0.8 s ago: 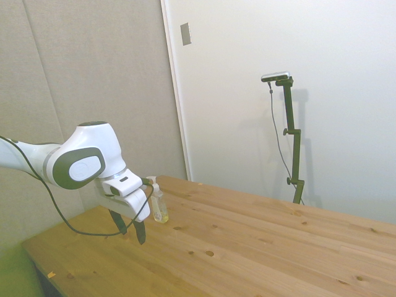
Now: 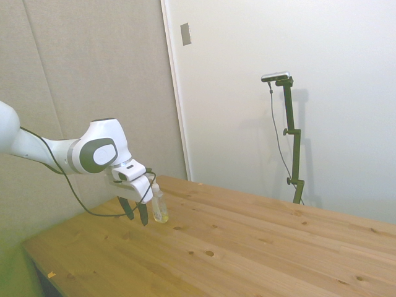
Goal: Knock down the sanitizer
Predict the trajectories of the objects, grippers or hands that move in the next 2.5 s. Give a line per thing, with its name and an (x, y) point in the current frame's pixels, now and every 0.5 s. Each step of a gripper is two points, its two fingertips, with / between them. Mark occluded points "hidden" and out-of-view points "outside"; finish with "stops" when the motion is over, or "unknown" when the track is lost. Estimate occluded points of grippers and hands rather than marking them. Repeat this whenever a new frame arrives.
gripper: (146, 222)/(132, 216) (152, 213)/(145, 211) (156, 209)/(155, 209) (166, 201)/(166, 201) (169, 196)/(169, 196) (160, 202)/(158, 201)

